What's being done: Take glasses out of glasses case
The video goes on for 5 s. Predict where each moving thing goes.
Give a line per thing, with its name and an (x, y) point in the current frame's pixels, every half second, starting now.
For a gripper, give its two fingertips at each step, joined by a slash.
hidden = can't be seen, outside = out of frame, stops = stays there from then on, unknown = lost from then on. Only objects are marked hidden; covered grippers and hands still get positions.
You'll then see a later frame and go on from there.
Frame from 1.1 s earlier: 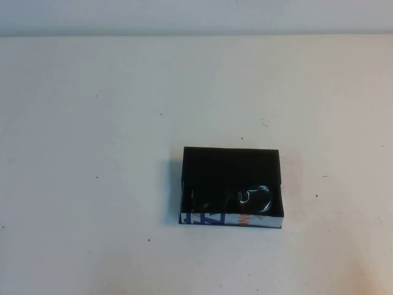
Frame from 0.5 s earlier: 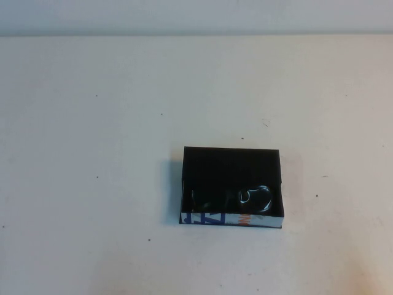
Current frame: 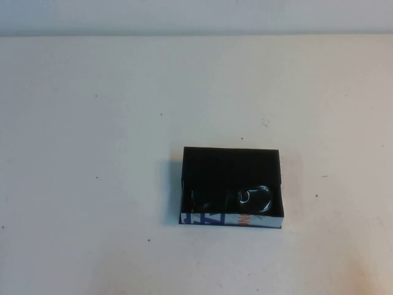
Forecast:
black-framed glasses: (232, 200) (232, 200) (232, 200) (232, 200) (232, 200) (233, 203) (234, 207) (234, 208) (235, 198) (253, 183) (331, 164)
robot's right gripper: outside outside outside outside (389, 177)/(389, 177) (307, 144)/(307, 144) (240, 203)/(239, 187) (234, 208)/(234, 191) (232, 210)/(233, 193) (238, 173)/(239, 170) (327, 144)/(330, 143)

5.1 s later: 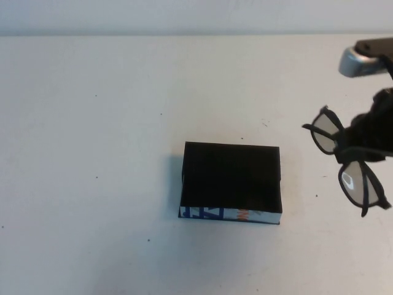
black-framed glasses: (346, 160) (345, 213) (334, 224) (327, 224) stops
robot's right gripper: (343, 153)/(347, 152) (345, 211)/(348, 211) (334, 211)/(345, 211) (378, 142)/(380, 142) outside outside outside outside stops

